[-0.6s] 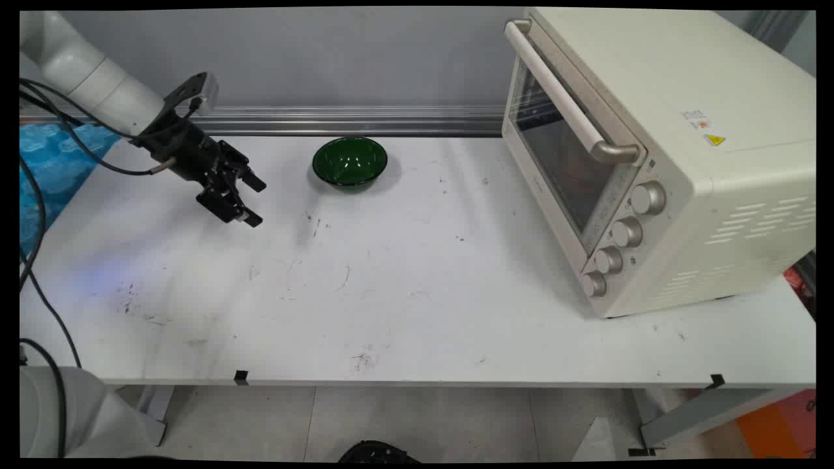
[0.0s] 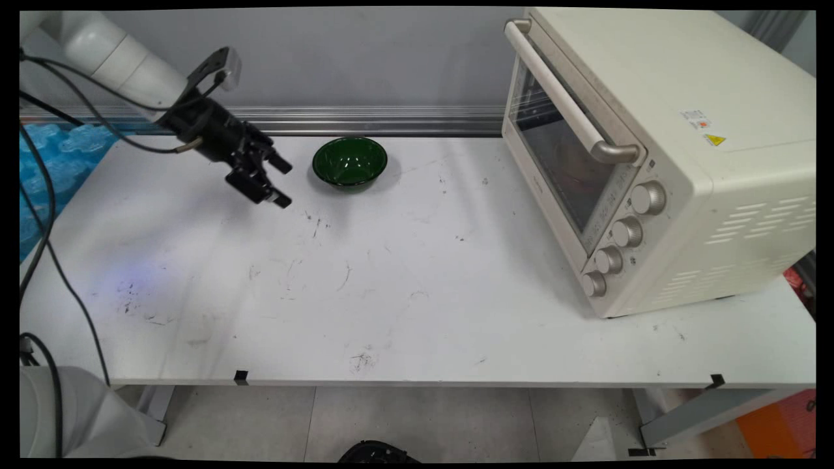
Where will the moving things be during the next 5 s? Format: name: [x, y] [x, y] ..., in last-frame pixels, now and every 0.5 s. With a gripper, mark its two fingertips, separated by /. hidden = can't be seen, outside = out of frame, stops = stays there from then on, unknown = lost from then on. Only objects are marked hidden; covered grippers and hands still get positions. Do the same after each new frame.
black robot gripper: [288, 203]/[289, 169] [326, 174]/[325, 142] [365, 145]/[360, 115] [405, 116]/[395, 85] [453, 76]/[441, 47] [501, 48]/[485, 18] [527, 41]/[511, 12] [542, 41]/[527, 15] [551, 48]/[534, 23] [557, 58]/[540, 34] [561, 70]/[544, 46]

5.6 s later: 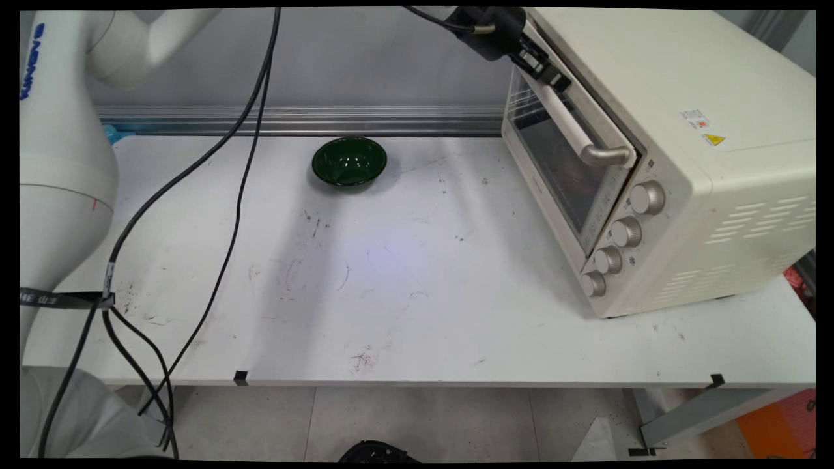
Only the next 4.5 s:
oven door with glass window and handle: [562, 137] [558, 137] [553, 139] [544, 142] [534, 145] [524, 148] [517, 152] [509, 157] [502, 162] [496, 166]
black robot gripper: [566, 85]/[550, 61] [559, 90]/[544, 66] [549, 97]/[537, 78] [533, 110]/[525, 95] [516, 121]/[508, 107] [504, 132]/[497, 120] [494, 143]/[487, 130] [483, 153]/[477, 140] [470, 162]/[465, 149] [461, 170]/[457, 157]

